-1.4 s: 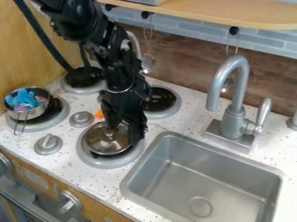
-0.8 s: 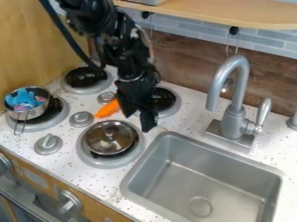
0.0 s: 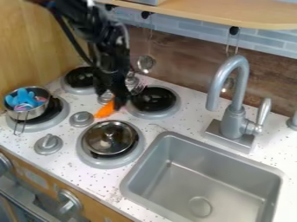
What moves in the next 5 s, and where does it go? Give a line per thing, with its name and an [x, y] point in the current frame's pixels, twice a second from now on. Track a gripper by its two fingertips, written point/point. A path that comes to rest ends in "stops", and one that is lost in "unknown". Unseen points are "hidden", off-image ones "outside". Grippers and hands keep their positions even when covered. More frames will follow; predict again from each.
fork with orange handle: [118, 102] [118, 102] [117, 102] [114, 105] [117, 89] [125, 99] [158, 107] [171, 110] [174, 115] [175, 124] [175, 124]
black robot gripper: [100, 94]/[118, 108] [102, 97]/[119, 110] [105, 103]/[115, 112] [104, 110]/[110, 117] [106, 95]/[113, 102] [113, 105]/[119, 112] [146, 113]/[151, 120] [159, 115]/[164, 123] [161, 121]/[166, 129] [156, 114]/[169, 129] [154, 108]/[168, 121]

